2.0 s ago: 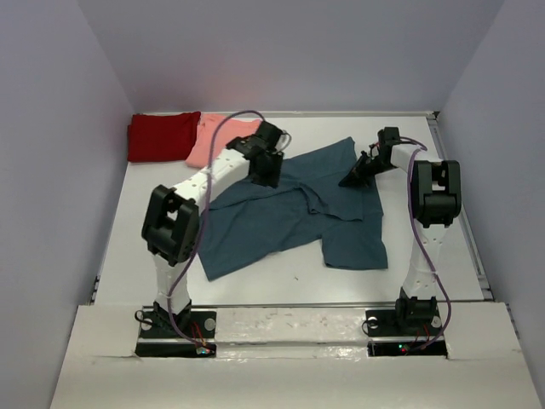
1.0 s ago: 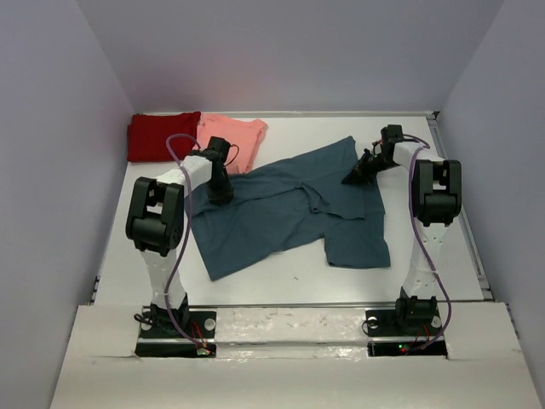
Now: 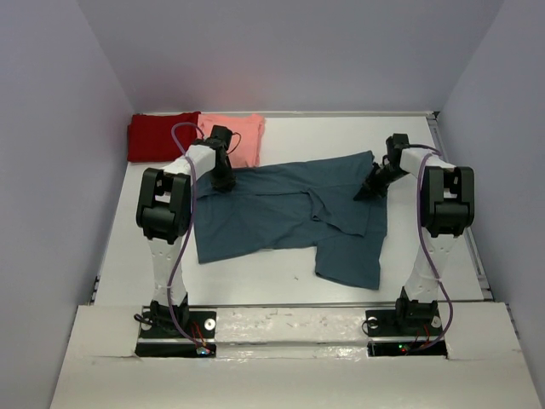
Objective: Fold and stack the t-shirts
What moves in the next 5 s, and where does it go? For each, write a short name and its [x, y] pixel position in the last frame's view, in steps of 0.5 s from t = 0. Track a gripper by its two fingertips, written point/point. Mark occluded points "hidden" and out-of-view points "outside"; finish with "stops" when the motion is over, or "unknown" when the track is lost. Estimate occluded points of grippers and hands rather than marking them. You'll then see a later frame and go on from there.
folded pink t-shirt: [228, 140] [228, 140] [228, 140] [229, 138] [229, 135] [230, 131] stops
left gripper: [221, 191]/[232, 189] [217, 175]/[232, 171] [220, 166]/[235, 163] [223, 156]/[237, 154] [225, 150]/[239, 148] [227, 146]/[240, 143] [225, 134]/[238, 130] [210, 117]/[224, 109] [199, 193]/[217, 181] [200, 219]/[219, 204] [210, 241]/[228, 229]
right gripper: [353, 199]/[364, 199] [359, 190]/[367, 194] [360, 172]/[368, 176] [358, 168]/[367, 172] [359, 167]/[367, 171] [360, 166]/[369, 170] [360, 165]/[369, 169] [357, 170]/[365, 176] [356, 191]/[369, 204] [358, 217]/[381, 229] [366, 246]/[388, 260]

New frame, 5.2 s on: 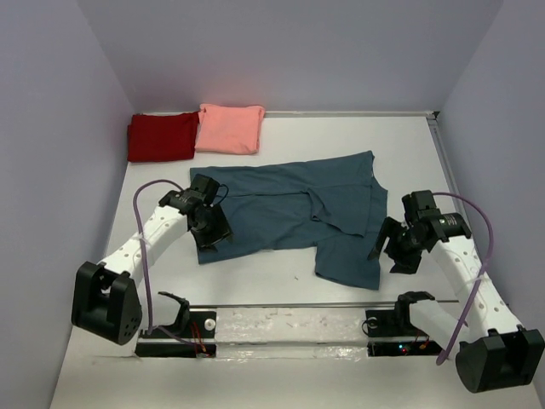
left gripper: [214, 250]/[232, 239] [215, 268]/[232, 260] [210, 260]/[228, 248] [199, 262]/[218, 245] [194, 265]/[210, 249] [196, 266]/[208, 250] [195, 265]/[206, 248] [196, 264]/[208, 249] [197, 264]/[209, 251] [201, 265]/[208, 254] [204, 260]/[207, 255]
right gripper: [369, 258]/[391, 272] [369, 248]/[393, 260] [370, 251]/[393, 263] [369, 251]/[393, 263] [368, 250]/[393, 262] [367, 249]/[392, 261] [366, 245]/[392, 257] stops

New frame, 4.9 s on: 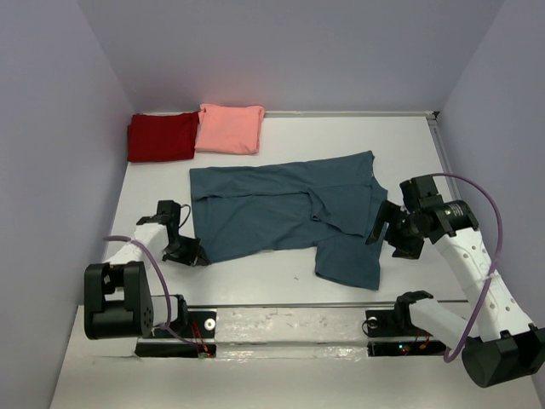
left gripper: [204, 265]/[208, 260] [200, 242]/[203, 237] [198, 229]/[202, 224] [197, 221]/[201, 217] [197, 217]/[200, 213] [195, 212]/[198, 208] [191, 208]/[195, 203] stops
right gripper: [366, 243]/[393, 256] [364, 245]/[391, 256] [365, 256]/[390, 270] [370, 252]/[395, 265] [372, 242]/[399, 255] [356, 253]/[383, 267] [345, 266]/[369, 279] [340, 278]/[362, 291] [341, 288]/[361, 300] [343, 289]/[357, 296] [345, 288]/[351, 292]

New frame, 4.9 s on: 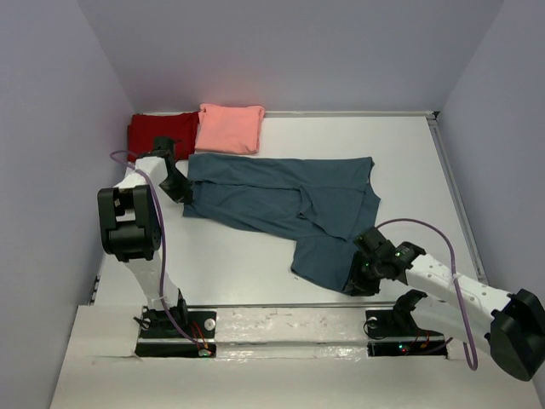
dark teal t-shirt: [293, 205] [292, 204] [292, 202] [291, 201] [287, 197] [284, 194] [282, 190] [282, 187] stops
left gripper: [190, 204]/[193, 199] [190, 204]/[193, 200] [189, 205]/[193, 201] [189, 205]/[192, 201] [188, 204]/[191, 200] [186, 201]/[189, 197] [184, 191]/[188, 188] [184, 190]/[187, 187] [184, 186]/[188, 183] [185, 183]/[188, 180] [187, 181]/[190, 178]
right gripper: [345, 291]/[351, 295] [346, 278]/[351, 282] [347, 266]/[351, 270] [351, 252]/[354, 255] [361, 217]/[365, 220] [364, 200]/[368, 202] [370, 187]/[373, 190] [370, 176]/[374, 179] [371, 171]/[374, 173] stops

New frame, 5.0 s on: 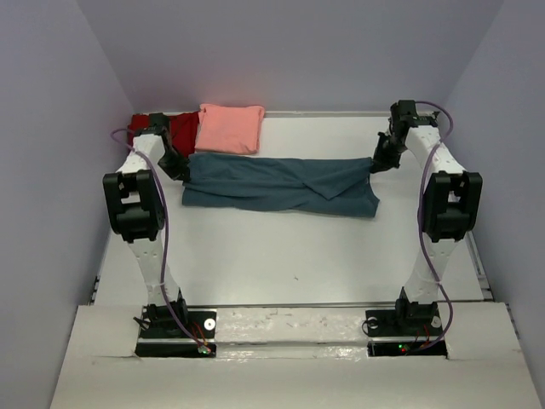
left gripper: [186, 181]/[190, 178] [187, 177]/[191, 174] [186, 176]/[192, 172] [175, 174]/[196, 157] [172, 200]/[191, 178] [172, 206]/[189, 183] [173, 205]/[190, 183] [174, 203]/[190, 182] stops
right gripper: [370, 170]/[373, 172] [367, 174]/[370, 176] [365, 175]/[370, 177] [361, 162]/[381, 175] [359, 187]/[376, 209] [356, 195]/[369, 217] [368, 190]/[382, 211] [363, 203]/[376, 218] [361, 205]/[374, 218] [359, 206]/[371, 216] [358, 206]/[370, 214]

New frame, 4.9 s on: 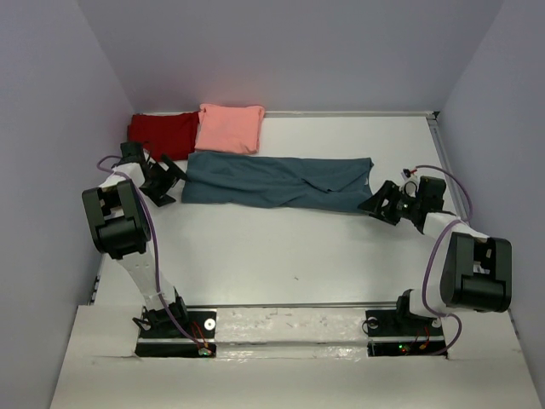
left gripper: [175, 200]/[189, 180] [175, 200]/[189, 180] [175, 199]/[189, 179] [176, 198]/[189, 178] [178, 198]/[189, 179] [181, 200]/[190, 184] [183, 205]/[192, 192] [184, 206]/[192, 196] [185, 205]/[191, 198] [186, 202]/[189, 199] [186, 199]/[189, 196]
right gripper: [358, 206]/[370, 215] [362, 202]/[375, 210] [361, 203]/[374, 210] [364, 202]/[373, 207] [366, 203]/[372, 206] [366, 205]/[371, 208] [366, 205]/[371, 209] [366, 206]/[371, 210] [365, 207]/[370, 210] [367, 207]/[372, 210] [371, 206]/[376, 208]

